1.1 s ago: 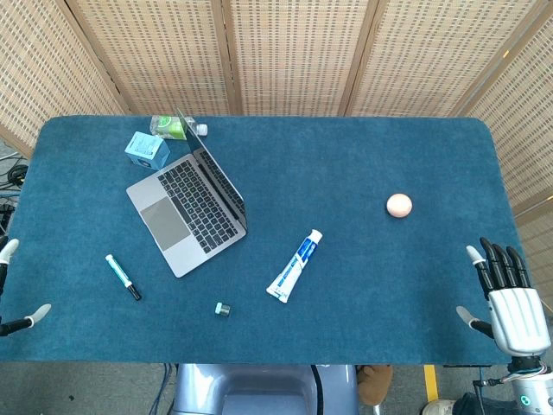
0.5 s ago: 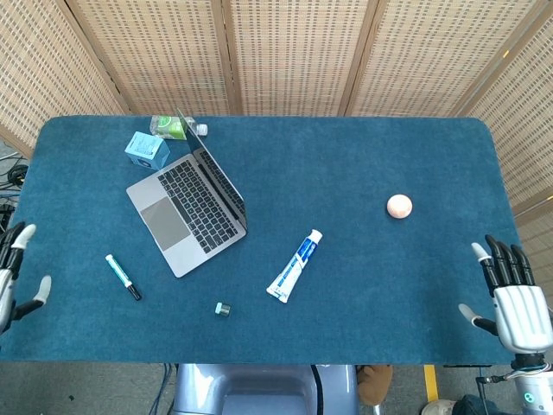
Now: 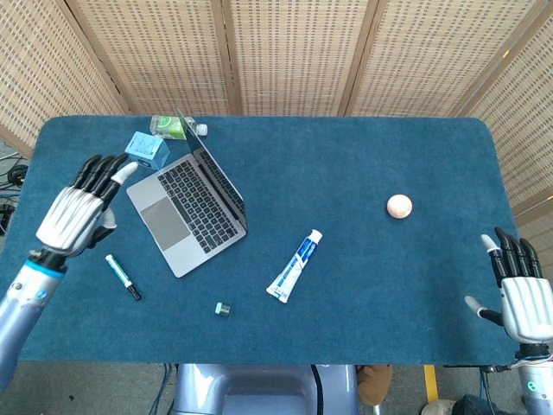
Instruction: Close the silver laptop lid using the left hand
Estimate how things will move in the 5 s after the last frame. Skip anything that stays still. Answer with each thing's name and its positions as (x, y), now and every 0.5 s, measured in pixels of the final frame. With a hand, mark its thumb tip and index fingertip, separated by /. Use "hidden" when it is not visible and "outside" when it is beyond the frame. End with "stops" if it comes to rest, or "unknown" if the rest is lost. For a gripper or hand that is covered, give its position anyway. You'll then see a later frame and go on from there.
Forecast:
left robot hand: (110, 212)/(136, 164) (184, 188)/(214, 156) (210, 187)/(237, 160) (210, 193)/(233, 172) (193, 199)/(214, 178) (173, 204)/(193, 185) (166, 209)/(184, 190) (166, 216)/(182, 198) (163, 225)/(178, 208) (161, 229)/(177, 215) (159, 231)/(174, 219)
right robot hand: (467, 298)/(483, 236) (473, 292)/(492, 230) (482, 289)/(505, 228) (486, 289)/(510, 227) (485, 289)/(509, 228) (484, 291)/(508, 229) stops

